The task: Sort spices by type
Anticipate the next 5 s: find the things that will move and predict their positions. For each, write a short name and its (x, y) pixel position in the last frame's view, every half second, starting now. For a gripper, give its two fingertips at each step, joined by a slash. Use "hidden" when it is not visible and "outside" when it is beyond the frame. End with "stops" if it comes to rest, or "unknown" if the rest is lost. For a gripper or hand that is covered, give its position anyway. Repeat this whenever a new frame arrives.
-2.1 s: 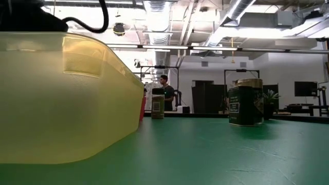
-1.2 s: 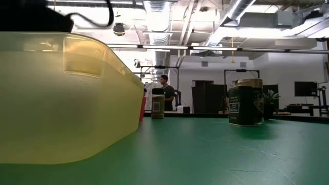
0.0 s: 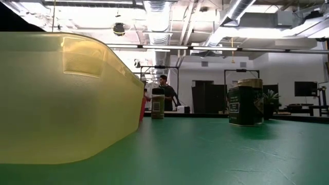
robot's left gripper: (44, 52)/(43, 41) (54, 51)/(54, 44) (58, 60)/(59, 57) (53, 73)/(55, 72) (49, 65)/(50, 62) (56, 32)/(57, 19) (71, 20)/(74, 5) (65, 8)/outside (64, 9)/outside (62, 9)/outside (61, 14)/outside
robot's right gripper: outside outside outside outside outside outside (143, 39)/(156, 48) (143, 63)/(158, 70) (147, 79)/(162, 81) (149, 93)/(163, 93) (154, 95)/(162, 95)

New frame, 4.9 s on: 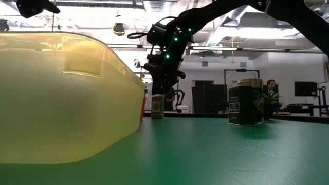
green spice jar with black lid: (158, 103) (169, 77) (132, 7) (132, 6) (135, 6) (138, 5) (136, 4) (129, 2) (121, 3) (104, 4) (47, 6)
robot's left gripper: (61, 14)/outside (69, 21)/(67, 6) (95, 7)/outside (123, 3)/outside (142, 14)/outside (142, 16)/outside (143, 14)/outside (143, 12)/outside (143, 9)/outside (122, 6)/outside outside
robot's right gripper: (153, 95)/(161, 95) (164, 65)/(171, 68) outside/(143, 3) outside outside outside outside outside outside outside outside/(191, 4)

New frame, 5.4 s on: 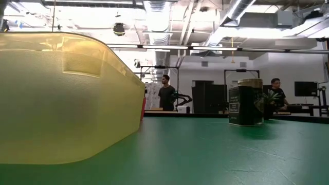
green spice jar with black lid: (1, 8) (0, 15) hidden hidden hidden hidden hidden hidden hidden hidden hidden
robot's left gripper: outside outside (10, 56)/outside (16, 70)/(3, 63) (9, 82)/outside (28, 86)/(12, 80) (24, 90)/(7, 83) (15, 82)/outside (16, 85)/outside (10, 67)/outside (37, 24)/outside
robot's right gripper: outside outside outside outside outside outside outside outside outside outside (204, 35)/(231, 46)

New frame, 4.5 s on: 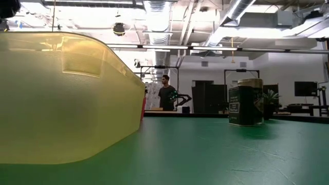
dark black pepper tin: (242, 106) (242, 106) (242, 106) (241, 106) (203, 68) (165, 30) (116, 0) (56, 2) (55, 11) (67, 31) (71, 62)
robot's left gripper: (10, 67)/outside (37, 24)/outside outside outside (67, 4)/outside (64, 6)/outside (66, 5)/outside outside (52, 7)/outside (52, 8)/outside (55, 9)/outside
robot's right gripper: outside (204, 35)/(231, 46) (230, 84)/(257, 83) (223, 101)/(245, 101) (222, 99)/(235, 101) (196, 48)/(208, 60) outside outside outside/(95, 7) (63, 16)/(92, 43) (65, 22)/(93, 46)

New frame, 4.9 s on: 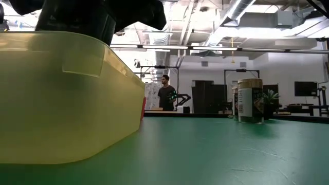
dark black pepper tin: (71, 51) (69, 92) stops
robot's left gripper: (53, 9)/outside (58, 10)/outside (55, 12)/outside (55, 12)/outside (54, 12)/outside outside outside outside outside outside outside
robot's right gripper: (68, 23)/(93, 45) (55, 14)/(94, 48) (178, 23)/(194, 38) outside outside outside outside outside outside outside outside

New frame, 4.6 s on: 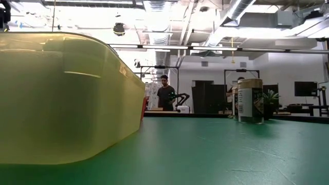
robot's right gripper: outside outside outside outside outside outside outside outside outside/(103, 18) (58, 28)/(90, 55) (69, 58)/(96, 72)

